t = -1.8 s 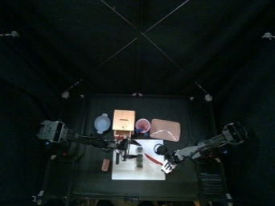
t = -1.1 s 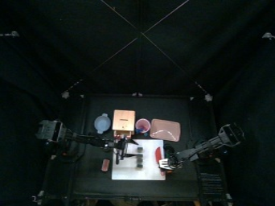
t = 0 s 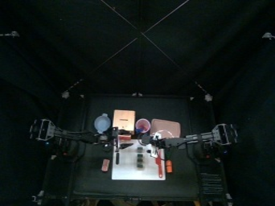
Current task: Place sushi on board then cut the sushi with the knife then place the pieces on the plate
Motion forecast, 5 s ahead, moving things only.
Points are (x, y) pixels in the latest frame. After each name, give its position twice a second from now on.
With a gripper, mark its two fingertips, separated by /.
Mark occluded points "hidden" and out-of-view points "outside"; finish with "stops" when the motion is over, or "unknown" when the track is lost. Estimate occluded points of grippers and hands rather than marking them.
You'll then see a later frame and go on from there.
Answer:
dark green sushi piece: (140, 150) (140, 150) (140, 149) (147, 149) (156, 137) hidden hidden (155, 129) hidden hidden hidden
robot's left gripper: (131, 134)/(131, 144) (123, 128)/(124, 138) (119, 128)/(121, 137) (118, 127)/(119, 137) (118, 127)/(119, 137) (117, 128)/(119, 137) (117, 129)/(118, 139) (117, 129)/(118, 138) (117, 128)/(118, 138) (117, 126)/(119, 135) (117, 126)/(119, 135)
robot's right gripper: (146, 151)/(148, 142) (139, 152)/(140, 143) (139, 152)/(139, 144) (144, 150)/(145, 146) (157, 138)/(161, 136) (156, 127)/(160, 127) (153, 129)/(157, 129) (151, 128)/(158, 128) (145, 143)/(151, 138) (138, 160)/(141, 151) (140, 158)/(142, 149)

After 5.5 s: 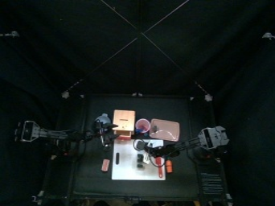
dark green sushi piece: (140, 156) (148, 151) (157, 147) (163, 143) hidden hidden (161, 129) stops
dark green sushi piece: (140, 161) (139, 161) (139, 161) (139, 161) (139, 161) (139, 161) (139, 161) (139, 161) (139, 161) (139, 161) (146, 156)
robot's right gripper: (139, 157)/(142, 148) (138, 158)/(140, 149) (146, 150)/(149, 145) (161, 136)/(165, 134) (157, 129)/(162, 128) (156, 129)/(163, 127) (153, 134)/(160, 130) (140, 161)/(143, 152) (140, 163)/(142, 153) (137, 164)/(138, 155) (141, 157)/(142, 151)

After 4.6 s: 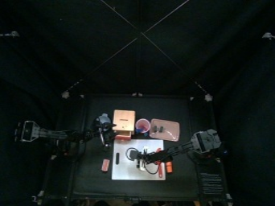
dark green sushi piece: (139, 161) (147, 154) hidden hidden hidden hidden hidden (168, 130) stops
dark green sushi piece: (139, 166) (139, 166) (139, 166) (139, 166) (139, 166) (139, 166) (139, 166) (139, 166) (139, 166) hidden (170, 141)
robot's left gripper: (115, 125)/(118, 133) (115, 125)/(118, 133) (115, 125)/(118, 133) (116, 127)/(118, 135) (116, 128)/(118, 137) (116, 129)/(118, 138) (117, 129)/(118, 138) (117, 130)/(118, 139) stops
robot's right gripper: (137, 163)/(138, 155) (144, 154)/(145, 149) (162, 140)/(166, 137) (164, 129)/(169, 129) (162, 130)/(169, 129) (157, 136)/(164, 134) (136, 164)/(140, 155) (139, 171)/(140, 161) (138, 172)/(138, 162) (147, 158)/(148, 153) (168, 145)/(172, 143)

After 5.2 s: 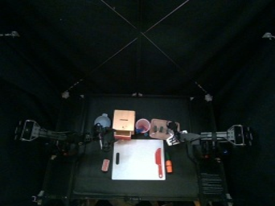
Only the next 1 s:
robot's right gripper: (170, 140)/(174, 138) (170, 131)/(174, 130) (169, 130)/(175, 129)

